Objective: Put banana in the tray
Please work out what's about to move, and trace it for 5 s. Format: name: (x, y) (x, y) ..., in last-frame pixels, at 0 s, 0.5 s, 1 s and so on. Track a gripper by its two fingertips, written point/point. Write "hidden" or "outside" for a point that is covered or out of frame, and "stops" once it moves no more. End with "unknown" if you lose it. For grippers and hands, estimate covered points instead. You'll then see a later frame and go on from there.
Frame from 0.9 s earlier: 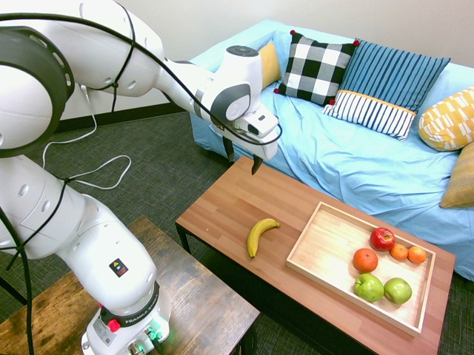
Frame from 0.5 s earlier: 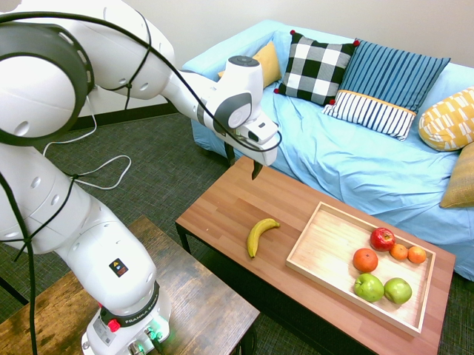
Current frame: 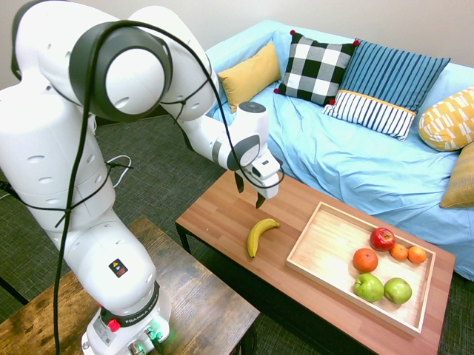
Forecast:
yellow banana: (257, 233) (257, 233) (257, 233) (257, 233) (257, 233) (257, 232) (258, 234) (281, 233) (308, 231) (334, 230) (328, 241)
gripper: (259, 205)/(244, 191) (265, 223)/(251, 208) (267, 234)/(254, 219) (267, 234)/(255, 218) (269, 231)/(257, 216) (266, 226)/(259, 216) (266, 225)/(261, 220) (295, 209)/(289, 204) (334, 208)/(328, 202) (344, 220)/(338, 214) (337, 231)/(332, 225)

